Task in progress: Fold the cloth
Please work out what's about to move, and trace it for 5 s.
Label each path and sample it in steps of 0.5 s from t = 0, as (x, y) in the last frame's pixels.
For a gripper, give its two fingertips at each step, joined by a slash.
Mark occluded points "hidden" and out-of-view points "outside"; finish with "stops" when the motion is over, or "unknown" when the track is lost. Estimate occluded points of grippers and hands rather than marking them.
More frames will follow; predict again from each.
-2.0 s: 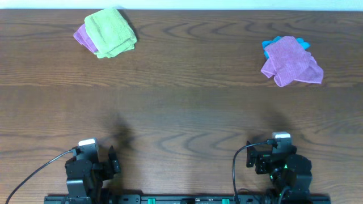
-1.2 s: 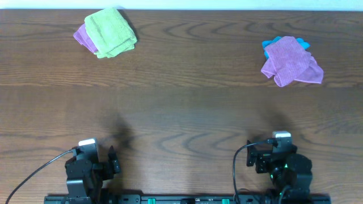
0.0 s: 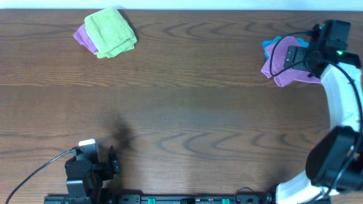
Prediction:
purple cloth: (291, 63) (291, 63) (291, 63) (291, 62) (266, 71) (240, 80) (169, 122) (180, 118) (193, 96) (196, 91) (196, 90)
blue cloth: (285, 50) (285, 50) (285, 50) (285, 50) (283, 50) (282, 51) (254, 70) stops
robot's right gripper: (287, 57)/(316, 63) (279, 62)/(304, 67) (278, 65)/(292, 69) (285, 67)/(285, 67) (278, 56)/(278, 56) (231, 79)/(231, 79) (180, 116)/(180, 116) (175, 113)/(175, 113) (205, 79)/(229, 67) (191, 103)/(209, 92) (172, 121)/(187, 109)

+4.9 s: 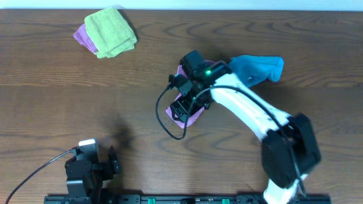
purple cloth: (196, 90) (196, 90) (196, 90) (196, 89) (196, 87) (196, 86) (196, 86) (196, 85) (198, 88) (201, 96) (207, 103)
robot's right gripper: (173, 119)/(189, 107) (167, 123)/(181, 111) (169, 124)/(181, 114) (167, 122)/(182, 109) (165, 117)/(179, 103) (164, 108)/(177, 94) (167, 109)/(177, 97) (172, 101)/(172, 101) (186, 100)/(186, 100) (208, 107)/(208, 107) (228, 127)/(228, 127)

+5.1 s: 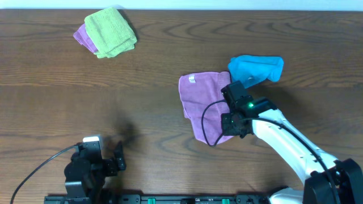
purple cloth: (208, 104) (227, 114) (231, 116) (231, 116) (231, 116) (228, 114) (215, 104) (201, 94) (190, 85) stops
robot's left gripper: (93, 144)/(121, 142) (103, 131)/(130, 130) (124, 117)/(145, 110) (158, 105)/(175, 99) (183, 99)/(199, 92) (189, 105)/(206, 98) (194, 103)/(201, 100) (186, 86)/(186, 86) (165, 55)/(167, 53) (156, 73)/(171, 64) (154, 87)/(170, 78)
robot's right gripper: (233, 128)/(233, 128) (246, 123)/(261, 128) (249, 109)/(272, 120) (238, 103)/(260, 111) (231, 106)/(254, 113) (230, 106)/(252, 113) (229, 107)/(251, 113) (228, 107)/(250, 111) (220, 101)/(240, 102) (215, 104)/(232, 103) (216, 100)/(231, 99)

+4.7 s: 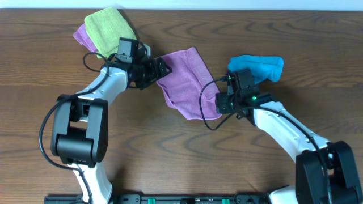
purple cloth: (190, 84) (190, 84) (190, 83) (185, 85) (179, 87) (179, 93) (180, 97) stops
robot's left gripper: (155, 80)/(171, 71) (153, 94)/(169, 85) (164, 99)/(174, 95) (173, 101)/(173, 100) (151, 81)/(152, 80) (139, 90)/(149, 86) (137, 95)/(152, 88) (144, 88)/(163, 80) (113, 84)/(130, 70) (108, 83)/(124, 67) (107, 83)/(124, 67)
robot's right gripper: (216, 101)/(231, 100) (221, 101)/(225, 100) (223, 93)/(223, 93) (224, 93)/(224, 93) (224, 95)/(224, 95) (225, 98)/(225, 98) (220, 95)/(232, 93) (201, 73)/(214, 68) (185, 64)/(196, 58) (175, 69)/(184, 62) (171, 74)/(179, 68)

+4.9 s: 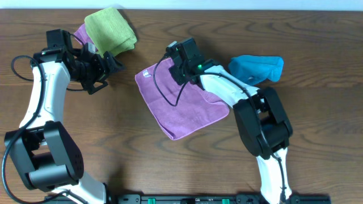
robot's right gripper: (172, 73)/(180, 66) (174, 71)/(180, 67) (176, 70)/(182, 66) (177, 72)/(181, 68) (185, 59)/(185, 59) (205, 54)/(217, 49) (197, 64)/(208, 57) (185, 59)/(195, 53) (170, 62)/(171, 62) (177, 65)/(177, 65) (189, 60)/(189, 60)

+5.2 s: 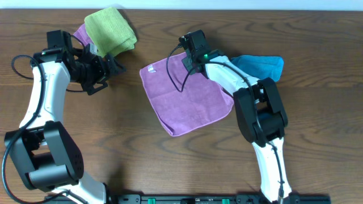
robot's left gripper: (107, 84)/(124, 69) (107, 84)/(124, 69) (107, 83)/(124, 69) (99, 91)/(119, 76) (118, 122)/(132, 104) (145, 127)/(154, 109) (163, 126)/(171, 107) (173, 127)/(177, 119) (173, 125)/(174, 124) stops
robot's right gripper: (194, 59)/(194, 59) (209, 54)/(209, 54) (211, 50)/(214, 49) (212, 62)/(233, 54) (220, 82)/(242, 76) (227, 99)/(249, 98) (227, 98)/(246, 99) (225, 97)/(244, 100) (225, 102)/(242, 104) (227, 101)/(236, 102) (232, 106)/(232, 106)

